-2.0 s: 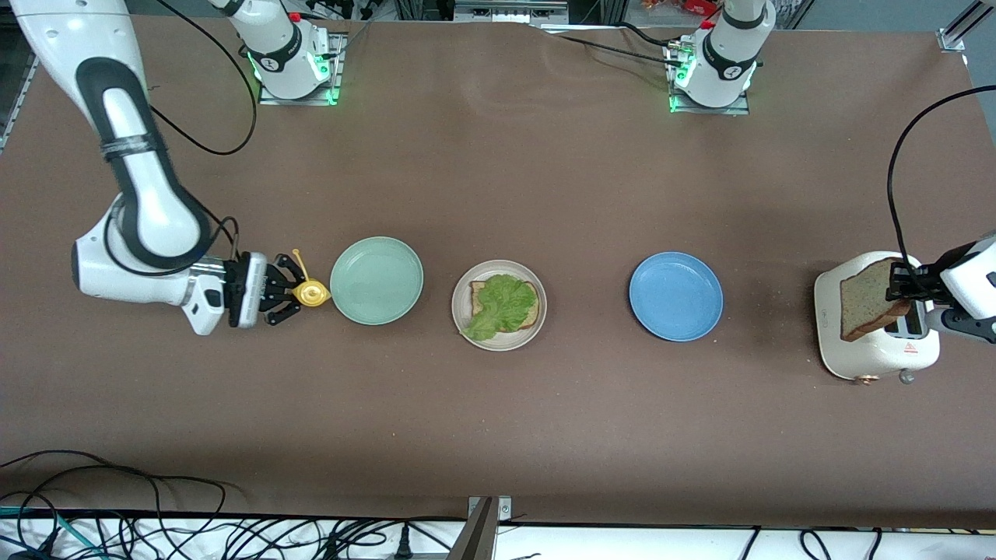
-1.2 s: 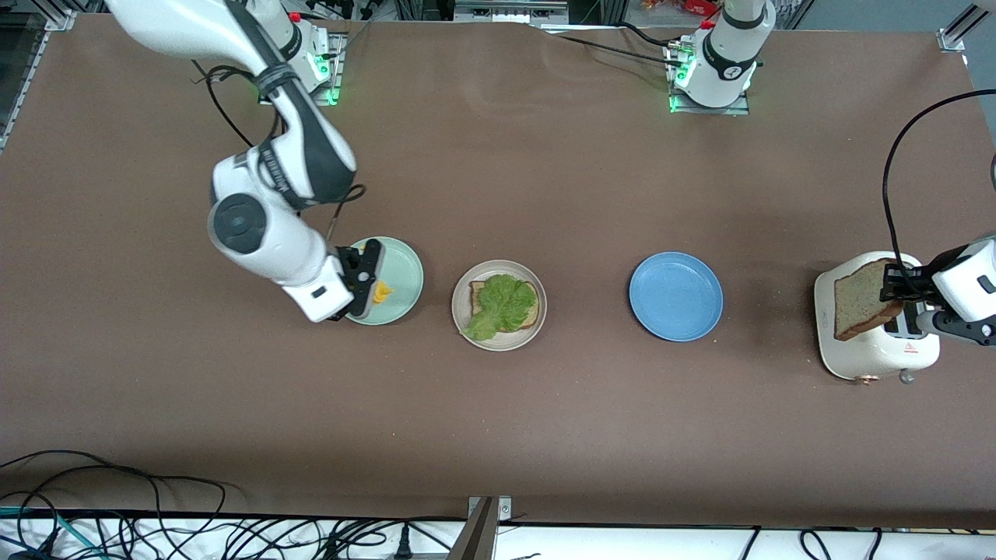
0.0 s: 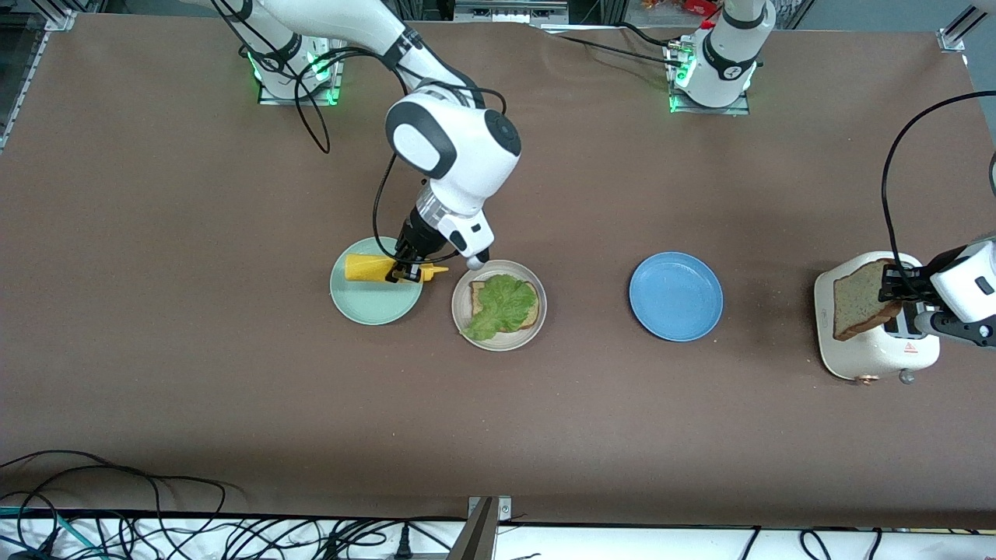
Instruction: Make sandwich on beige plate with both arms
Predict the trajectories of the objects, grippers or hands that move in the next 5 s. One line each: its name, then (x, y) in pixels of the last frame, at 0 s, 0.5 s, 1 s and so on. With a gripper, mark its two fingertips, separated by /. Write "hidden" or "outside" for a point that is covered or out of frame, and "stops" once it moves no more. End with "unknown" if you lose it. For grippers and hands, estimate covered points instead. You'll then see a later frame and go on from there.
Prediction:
yellow mustard bottle: (381, 269) (389, 266) (392, 266) (372, 267) (325, 272) (285, 283) (245, 294) (236, 291) (235, 282) (247, 286) (262, 277)
slice of bread: (864, 299) (864, 299) (864, 299) (860, 298) (841, 296) (789, 294) (738, 292) (667, 284) (611, 274) (565, 275) (538, 283)
robot's left gripper: (882, 295)/(887, 297) (882, 295)/(887, 297) (881, 295)/(886, 297) (873, 296)/(878, 297) (866, 294)/(871, 296) (836, 293)/(841, 295) (763, 291)/(767, 293) (679, 285)/(683, 286) (627, 279)/(629, 279) (581, 280)/(583, 280) (524, 291)/(527, 291)
robot's right gripper: (389, 281)/(389, 277) (396, 280)/(396, 277) (400, 279)/(400, 276) (391, 275)/(391, 272) (317, 287)/(319, 283) (273, 299)/(276, 295) (241, 303)/(243, 299) (250, 297)/(251, 293) (251, 289)/(252, 285) (262, 292)/(262, 288) (279, 290)/(280, 286)

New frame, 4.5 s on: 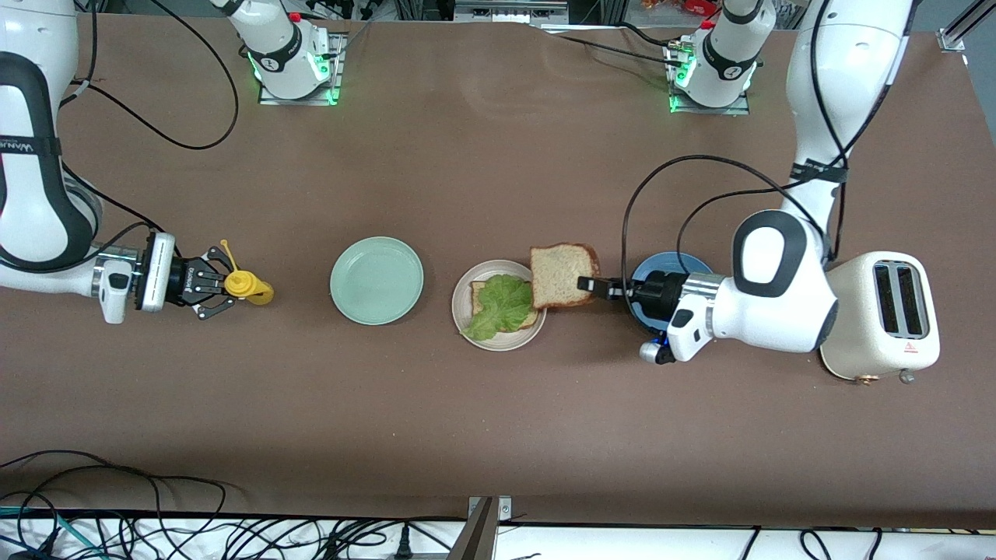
yellow mustard bottle: (247, 286) (262, 276) (276, 266) stops
slice of bread: (563, 275) (537, 283) (510, 291) (496, 295) (494, 300) stops
robot's left gripper: (580, 281)/(582, 280) (523, 290)/(526, 290) (517, 296)/(519, 295) (508, 298)/(511, 298) (505, 302)/(509, 302) (517, 315)/(538, 317) (563, 345)/(587, 344) (614, 355)/(649, 353) (656, 354)/(698, 354) (711, 355)/(756, 354) (750, 333)/(803, 334)
robot's right gripper: (262, 292)/(263, 288) (280, 289)/(280, 286) (295, 269)/(295, 265) (283, 279)/(284, 257) (235, 298)/(236, 257) (190, 309)/(192, 267) (157, 326)/(166, 277) (134, 336)/(157, 286) (99, 318)/(151, 279) (99, 243)/(161, 233) (86, 215)/(147, 213)

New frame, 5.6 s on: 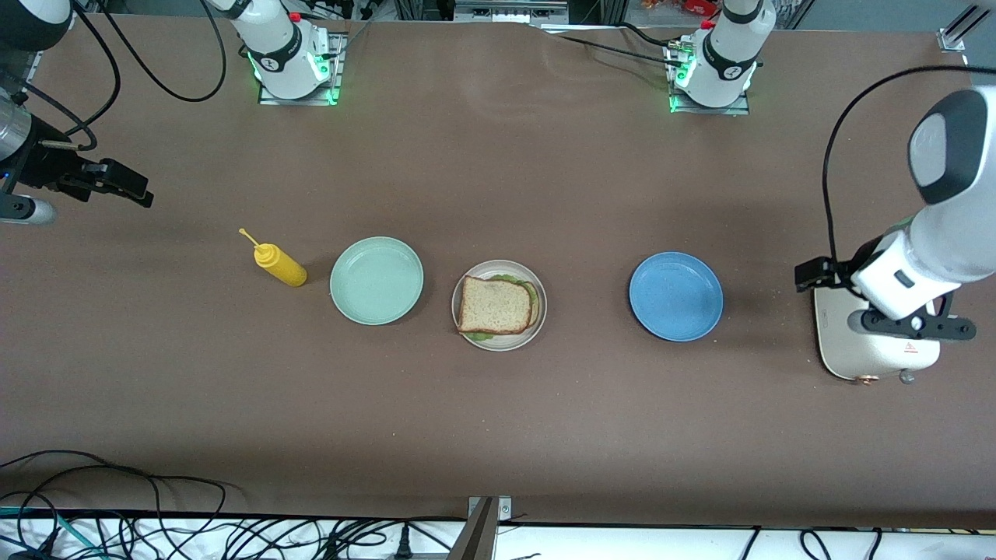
robot's left gripper: (799, 286)/(858, 292) (820, 231)/(882, 237) (838, 202)/(903, 208) (839, 186)/(903, 191) (827, 181)/(890, 187) (819, 182)/(881, 189) stops
robot's right gripper: (89, 196)/(147, 202) (78, 196)/(136, 203) (72, 195)/(131, 202) stops

